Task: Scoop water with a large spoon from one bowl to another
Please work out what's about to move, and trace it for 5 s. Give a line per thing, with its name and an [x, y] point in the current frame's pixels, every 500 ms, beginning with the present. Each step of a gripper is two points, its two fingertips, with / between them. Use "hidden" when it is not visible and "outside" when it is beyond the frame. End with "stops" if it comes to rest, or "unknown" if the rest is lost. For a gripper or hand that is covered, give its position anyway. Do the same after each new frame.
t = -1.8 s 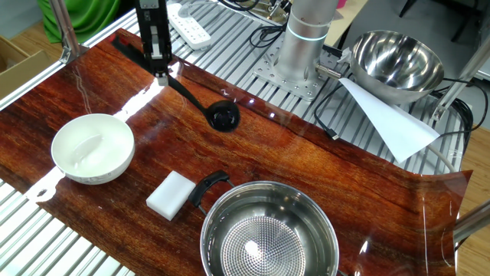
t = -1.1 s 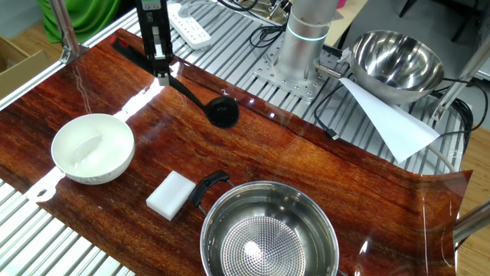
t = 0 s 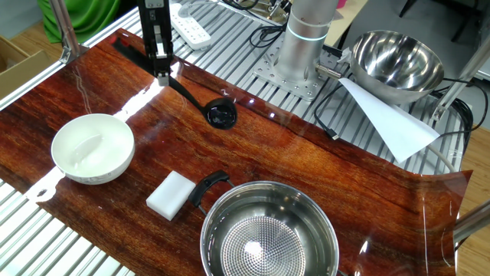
black ladle with red tip: [176, 84] [175, 84] [176, 84] [176, 84] [175, 81] [172, 73] [164, 64] [150, 57] [137, 53] [132, 50] [134, 49]
robot gripper: [164, 85]/[166, 80] [163, 85]/[165, 80] [163, 85]/[165, 79] [163, 84]/[166, 79] [163, 81]/[165, 76] [159, 73]/[162, 68] [152, 65]/[154, 60] [139, 58]/[142, 53] [127, 54]/[130, 49] [121, 52]/[124, 46] [122, 51]/[125, 46]

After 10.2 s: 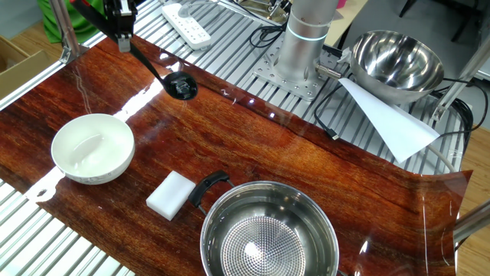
black ladle with red tip: [135, 51] [132, 61] [123, 72] [105, 84] [86, 93] [73, 103] [61, 113] [57, 114] stops
robot gripper: [124, 51]/[127, 45] [120, 62]/[123, 57] [110, 73]/[114, 67] [91, 86]/[95, 80] [69, 94]/[74, 88] [40, 96]/[45, 89] [10, 98]/[16, 91] outside outside outside outside

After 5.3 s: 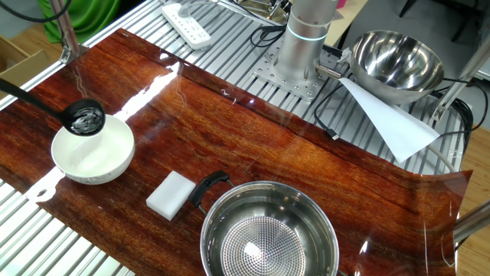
black ladle with red tip: [55, 110] [55, 108] [55, 107] [56, 107] [56, 107] [54, 107] [53, 106] [51, 103] stops

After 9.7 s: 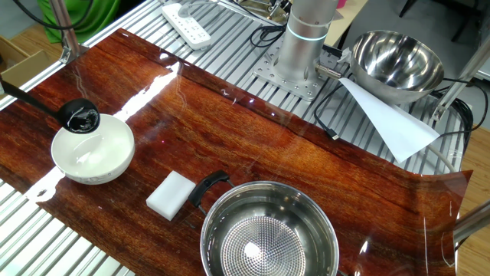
black ladle with red tip: [52, 110] [53, 110] [53, 110] [53, 110] [54, 110] [54, 111] [55, 114] [55, 116] [56, 119] stops
robot gripper: [0, 94]/[5, 87] [1, 93]/[6, 86] [1, 93]/[6, 86] [0, 93]/[4, 86] [0, 93]/[5, 86] [1, 95]/[5, 88] [2, 98]/[8, 92] [3, 102]/[9, 95] [3, 106]/[9, 99] [5, 110]/[11, 102] [5, 110]/[11, 102]

